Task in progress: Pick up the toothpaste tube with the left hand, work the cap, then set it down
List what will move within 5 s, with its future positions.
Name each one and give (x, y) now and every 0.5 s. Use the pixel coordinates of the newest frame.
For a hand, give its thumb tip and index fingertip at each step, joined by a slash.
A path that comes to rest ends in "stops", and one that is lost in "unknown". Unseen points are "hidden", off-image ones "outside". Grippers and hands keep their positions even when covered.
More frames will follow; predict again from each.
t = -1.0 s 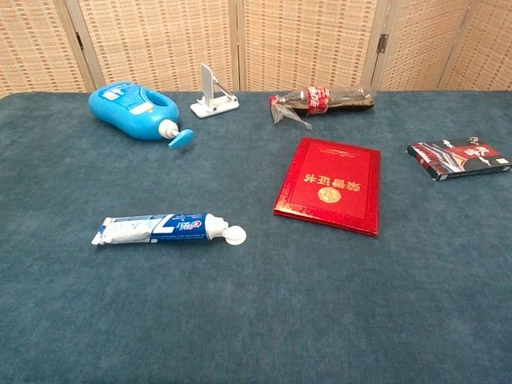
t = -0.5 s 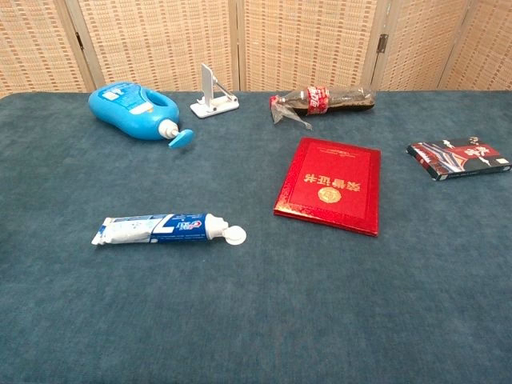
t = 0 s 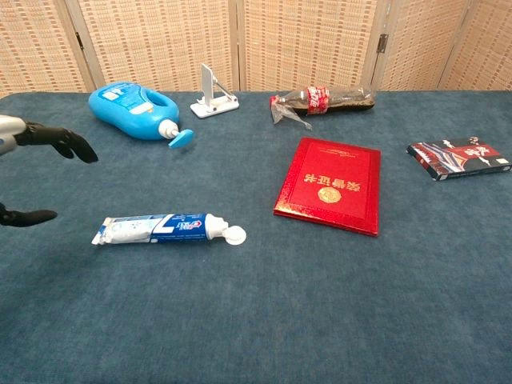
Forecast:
blue and white toothpaste tube: (166, 229) (166, 229) (166, 229) (166, 227) (166, 222) (172, 175) (206, 117) (210, 99) (212, 102) (207, 122) (197, 107)
left robot hand: (55, 214)/(95, 159) (106, 243)/(138, 195) (132, 247)/(159, 206) (143, 242)/(161, 211) (145, 234)/(155, 209) (148, 190)/(158, 162) (170, 139)/(183, 101) (171, 127)/(185, 84) (173, 130)/(188, 86) (171, 145)/(187, 104) (165, 134)/(176, 94)
right robot hand: outside outside outside outside outside outside (474, 120)/(433, 0) (384, 111)/(367, 3) (327, 102)/(332, 2) (306, 100)/(312, 0) (294, 84)/(291, 0)

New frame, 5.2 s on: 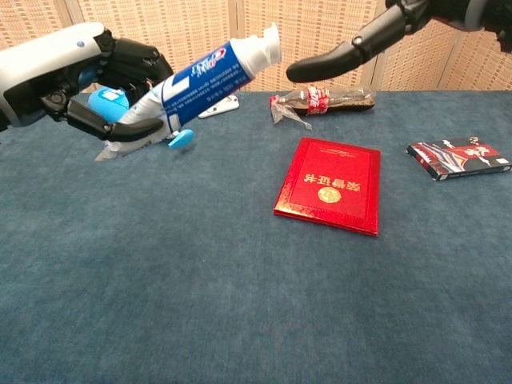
blue and white toothpaste tube: (193, 92) (215, 68) (228, 76) (227, 77) (225, 74) (224, 73) (224, 72) (205, 124) (186, 176) (171, 215) (169, 221)
left robot hand: (162, 123)/(170, 82) (187, 108)/(189, 61) (200, 113)/(203, 68) (201, 109)/(203, 65) (198, 102)/(200, 60) (197, 98)/(200, 59) (195, 98)/(197, 60) (178, 142)/(183, 110) (162, 183)/(179, 151) (139, 204)/(169, 164) (99, 168)/(131, 101)
right robot hand: (289, 74)/(284, 0) (228, 15)/(270, 0) (204, 12)/(262, 0) (200, 18)/(255, 0) (199, 22)/(250, 0) (189, 17)/(241, 0) (175, 7)/(234, 0) (303, 1)/(341, 0) (362, 3)/(392, 0) (401, 12)/(429, 0) (454, 34)/(480, 0)

